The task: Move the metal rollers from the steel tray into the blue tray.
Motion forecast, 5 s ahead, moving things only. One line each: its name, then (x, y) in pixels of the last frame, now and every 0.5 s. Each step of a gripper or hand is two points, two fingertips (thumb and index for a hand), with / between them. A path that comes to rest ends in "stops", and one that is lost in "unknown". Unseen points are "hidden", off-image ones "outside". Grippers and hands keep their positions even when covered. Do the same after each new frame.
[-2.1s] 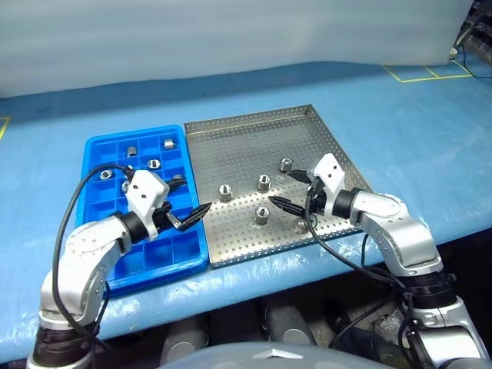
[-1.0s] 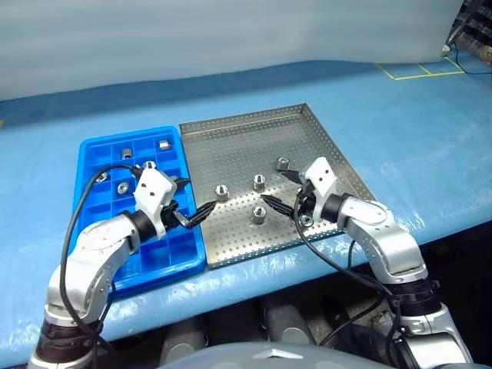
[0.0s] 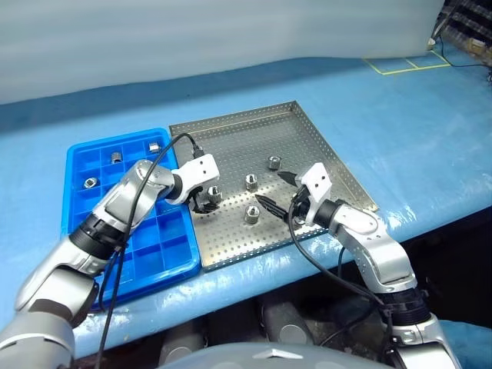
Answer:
metal roller: (214, 194) (208, 197) (161, 171) (116, 151) (109, 185) (107, 209) (93, 220) (80, 231) (75, 234) stops
metal roller: (251, 182) (244, 182) (246, 182) (250, 182) hidden hidden hidden (241, 181) stops
metal roller: (252, 214) (245, 214) (248, 214) (251, 214) hidden hidden hidden (241, 209) (270, 183) (265, 176) (287, 178)
metal roller: (274, 162) (268, 161) (269, 162) (276, 163) (292, 166) (293, 167) (279, 163) (264, 160) hidden hidden (260, 159)
metal roller: (298, 218) (293, 216) hidden hidden hidden hidden hidden (291, 214) (285, 212) stops
metal roller: hidden hidden hidden (307, 184) (322, 190) (323, 191) (309, 187) (294, 183) (289, 180) hidden hidden
left gripper: (211, 187)/(219, 207) (206, 190)/(214, 203) (157, 164)/(171, 173) (109, 146)/(129, 150) (102, 182)/(121, 184) (127, 199)/(145, 203) (183, 196)/(199, 207) (239, 194)/(253, 212) (236, 198)/(251, 214) (234, 188)/(248, 204) (209, 166)/(228, 176)
right gripper: (277, 173)/(254, 195) (276, 171)/(254, 194) (261, 182)/(243, 209) (247, 194)/(233, 224) (247, 189)/(231, 217) (254, 186)/(237, 214) (271, 184)/(253, 213) (288, 181)/(269, 211) (289, 185)/(268, 209) stops
human hand on the right: outside (419, 254)/(416, 261) (401, 242)/(401, 240) (394, 242)/(393, 233) (408, 257)/(406, 246) (385, 253)/(384, 241) (313, 228)/(314, 216) (241, 204)/(244, 190) (253, 179)/(250, 168) (252, 175)/(244, 166) (294, 180)/(278, 175)

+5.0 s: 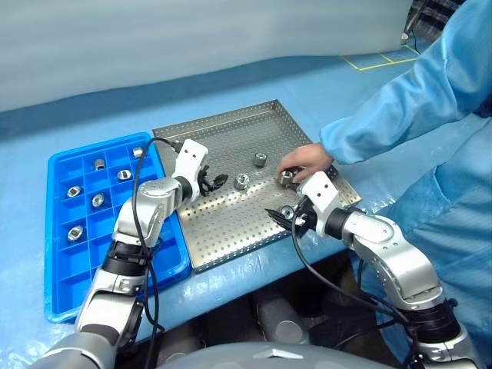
metal roller: (75, 233) (74, 235) (70, 238) (65, 241) hidden hidden (129, 199) (118, 207) (93, 223) (63, 247) (50, 260)
metal roller: (241, 181) (243, 180) (243, 177) (233, 174) (179, 173) (146, 213) (123, 248) (109, 264) (89, 285) (68, 313) (58, 327)
metal roller: (287, 178) (279, 180) (267, 184) (263, 183) hidden hidden (318, 196) (309, 193) (288, 188) (262, 182) (251, 181)
metal roller: (260, 159) (258, 160) (255, 160) (251, 158) (264, 160) (287, 165) (306, 169) (299, 167) (276, 162) (252, 159) hidden
metal roller: (287, 212) (285, 212) (282, 211) (278, 211) hidden hidden hidden hidden (296, 221) (275, 212) (265, 210)
metal roller: hidden hidden (297, 163) (301, 172) (314, 178) (337, 190) (357, 200) hidden hidden (299, 175) (287, 171)
left gripper: (209, 166)/(228, 176) (224, 170)/(241, 179) (236, 171)/(248, 178) (227, 170)/(238, 176) (172, 168)/(188, 174) (131, 204)/(158, 208) (100, 231)/(138, 233) (163, 197)/(194, 206) (250, 170)/(271, 190) (258, 173)/(279, 189) (251, 174)/(268, 187)
right gripper: (287, 185)/(264, 209) (284, 187)/(263, 211) (282, 188)/(261, 213) (282, 188)/(261, 211) (251, 183)/(234, 214) (241, 184)/(226, 216) (235, 187)/(221, 219) (264, 183)/(246, 213) (308, 178)/(284, 203) (313, 180)/(287, 203) (314, 179)/(286, 201)
human hand on the right: (294, 180)/(278, 175) (294, 176)/(283, 168) (294, 173)/(283, 167) (311, 175)/(290, 171) (397, 201)/(390, 188) (424, 230)/(418, 216) (444, 250)/(440, 235) (436, 242)/(432, 227) (413, 218)/(407, 204) (380, 195)/(374, 184) (366, 186)/(358, 176)
human hand on the left: outside outside (479, 346)/(474, 355) (467, 337)/(469, 352) outside outside outside outside outside outside (474, 317)/(476, 335)

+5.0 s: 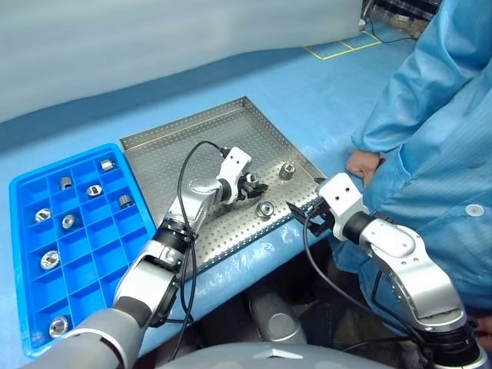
metal roller: (50, 260) (63, 248) (79, 234) (75, 238) (60, 251) (49, 261) hidden hidden hidden (251, 181) (248, 182)
metal roller: (58, 327) (68, 313) (80, 297) (76, 302) (66, 316) (58, 328) (70, 307) (95, 276) hidden hidden hidden
metal roller: (251, 181) (264, 183) (278, 186) (275, 185) (263, 182) (252, 178) (186, 181) (132, 204) hidden hidden hidden
metal roller: hidden hidden (265, 160) hidden hidden hidden (264, 160) (283, 163) (294, 165) (292, 165) (287, 164)
metal roller: (265, 210) (276, 212) (289, 215) (284, 214) (273, 211) (263, 209) hidden hidden hidden (311, 224) (309, 222)
metal roller: (287, 171) hidden hidden hidden hidden (285, 170) (304, 175) (335, 188) (345, 192) (343, 190) (340, 187)
left gripper: (251, 174)/(268, 187) (248, 172)/(263, 183) (244, 170)/(258, 180) (249, 173)/(263, 182) (251, 173)/(264, 183) (250, 171)/(264, 180) (180, 175)/(201, 182) (123, 199)/(148, 204) (141, 201)/(166, 210) (184, 185)/(210, 200) (204, 183)/(229, 200)
right gripper: (314, 179)/(286, 201) (300, 179)/(275, 203) (284, 180)/(262, 204) (287, 183)/(264, 207) (293, 185)/(269, 208) (295, 186)/(270, 209) (269, 183)/(248, 210) (251, 184)/(234, 213) (262, 183)/(242, 210) (285, 180)/(261, 203) (301, 192)/(281, 210)
human hand on the right: (366, 186)/(358, 176) (380, 194)/(373, 184) (397, 205)/(391, 193) (391, 201)/(385, 190) (376, 192)/(369, 181) (365, 183)/(356, 173) (257, 159)/(250, 149) (144, 183)/(135, 173) (161, 194)/(152, 187) (236, 173)/(228, 168) (305, 173)/(299, 167)
human hand on the left: (474, 317)/(476, 335) (475, 335)/(475, 348) (478, 355)/(476, 364) outside outside (457, 314)/(462, 333) outside outside outside outside outside

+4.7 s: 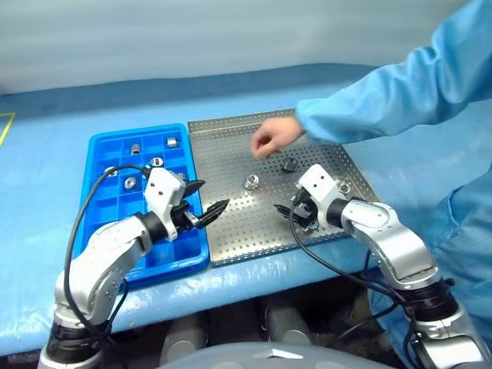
metal roller: (251, 182) (246, 181) (242, 181) hidden hidden (261, 182) hidden (253, 181) (241, 184) (210, 191) (179, 198)
metal roller: hidden hidden hidden hidden (107, 264) (111, 258) (121, 255) hidden hidden hidden (104, 267)
metal roller: hidden hidden hidden hidden (142, 224) (146, 220) (152, 219) hidden hidden hidden (136, 226)
metal roller: (290, 165) (285, 163) (281, 162) (288, 164) (298, 167) (304, 168) (308, 170) (297, 167) (294, 165) stops
metal roller: (311, 224) (308, 221) (305, 219) (227, 197) (169, 184) (167, 197) (171, 194) (161, 198) (157, 199) stops
metal roller: (342, 188) (338, 187) (334, 185) (340, 190) (349, 195) (354, 199) (358, 201) (347, 195) (344, 193) stops
left gripper: (205, 181)/(230, 200) (204, 184)/(229, 201) (201, 184)/(226, 201) (139, 191)/(172, 202) (104, 202)/(140, 211) (102, 210)/(138, 218) (123, 198)/(158, 206) (144, 191)/(175, 201) (144, 191)/(174, 202) (125, 193)/(156, 203) (105, 195)/(138, 204)
right gripper: (296, 185)/(274, 205) (304, 197)/(286, 213) (309, 208)/(297, 220) (226, 187)/(218, 202) (166, 176)/(161, 191) (165, 188)/(158, 203) (192, 159)/(180, 181) (236, 165)/(219, 178) (241, 174)/(228, 185) (212, 181)/(199, 196) (183, 189)/(171, 208)
human hand on the right: (258, 156)/(253, 151) (337, 185)/(330, 177) (396, 207)/(387, 197) (402, 214)/(394, 204) (413, 224)/(404, 212) (420, 231)/(411, 219) (424, 234)/(416, 222) (330, 167)/(327, 160) (289, 151)/(286, 145) (342, 172)/(337, 165) (394, 193)/(387, 184)

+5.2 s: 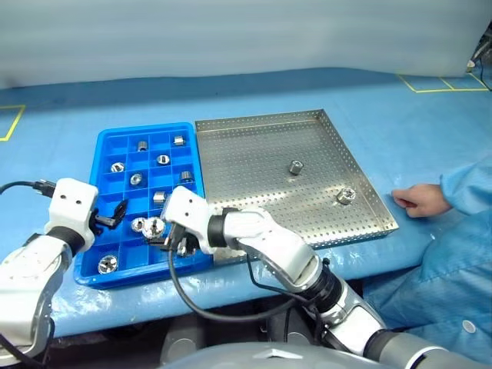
metal roller: (154, 228) (158, 249) (160, 249) (151, 254) (153, 253) (153, 254) (161, 249) (164, 250) (149, 260) (87, 296) (49, 318)
metal roller: (296, 167) (294, 168) (293, 167) (280, 163) (279, 166) (247, 179) (183, 210) (187, 216) (173, 224) (130, 253) (104, 272)
metal roller: (160, 198) (158, 198) (157, 199) hidden hidden hidden (156, 199) (158, 198) hidden hidden (62, 271)
metal roller: (346, 196) (344, 196) (343, 194) hidden (335, 188) (335, 189) (343, 193) (344, 194) (341, 192) hidden hidden
left gripper: (95, 193)/(127, 200) (113, 193)/(143, 201) (155, 185)/(184, 197) (184, 178)/(211, 193) (172, 183)/(202, 195) (145, 184)/(175, 194) (134, 184)/(163, 197) (152, 175)/(181, 188) (222, 141)/(248, 155) (250, 153)/(268, 168) (263, 160)/(276, 175)
right gripper: (158, 221)/(146, 241) (161, 241)/(151, 256) (248, 162)/(226, 180) (281, 149)/(263, 157) (281, 155)/(267, 163) (246, 168)/(232, 178) (174, 199)/(162, 218) (199, 194)/(181, 218) (275, 180)/(255, 201) (285, 191)/(263, 214) (290, 197)/(268, 221)
human hand on the right: (394, 194)/(397, 201) (408, 214)/(400, 207) outside outside outside outside outside outside outside outside outside

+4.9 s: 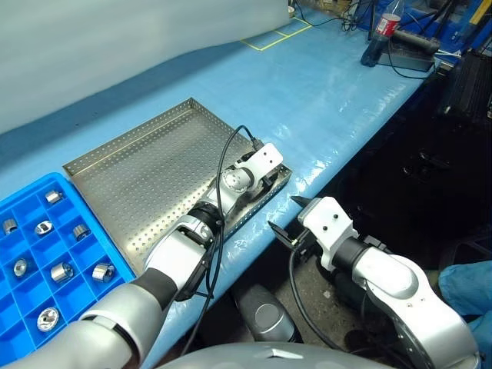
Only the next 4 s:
metal roller: (48, 319) (52, 316) (75, 304) (112, 287) (149, 269) (172, 254) (174, 251) (171, 253) (169, 254)
metal roller: hidden hidden hidden hidden (97, 288) (114, 268) hidden hidden hidden
metal roller: hidden hidden hidden hidden (123, 243) (142, 229) hidden hidden hidden
metal roller: (103, 272) (107, 270) (123, 260) (147, 244) (171, 228) (193, 217) (195, 216) (191, 217) (189, 218)
metal roller: (61, 272) (65, 269) (83, 256) (111, 235) (138, 214) (164, 200) hidden hidden hidden
metal roller: hidden hidden hidden hidden (123, 185) (114, 199) (112, 206) (111, 211) (110, 214)
left gripper: (265, 160)/(278, 176) (255, 159)/(269, 168) (226, 163)/(241, 170) (178, 168)/(197, 173) (130, 173)/(153, 176) (109, 190)/(132, 189) (127, 186)/(150, 189) (161, 174)/(184, 183) (183, 168)/(205, 181)
right gripper: (291, 197)/(268, 221) (289, 196)/(266, 219) (281, 188)/(259, 212) (268, 177)/(247, 199) (255, 165)/(235, 187) (247, 162)/(228, 184) (254, 162)/(235, 182) (267, 161)/(248, 180) (274, 158)/(255, 177)

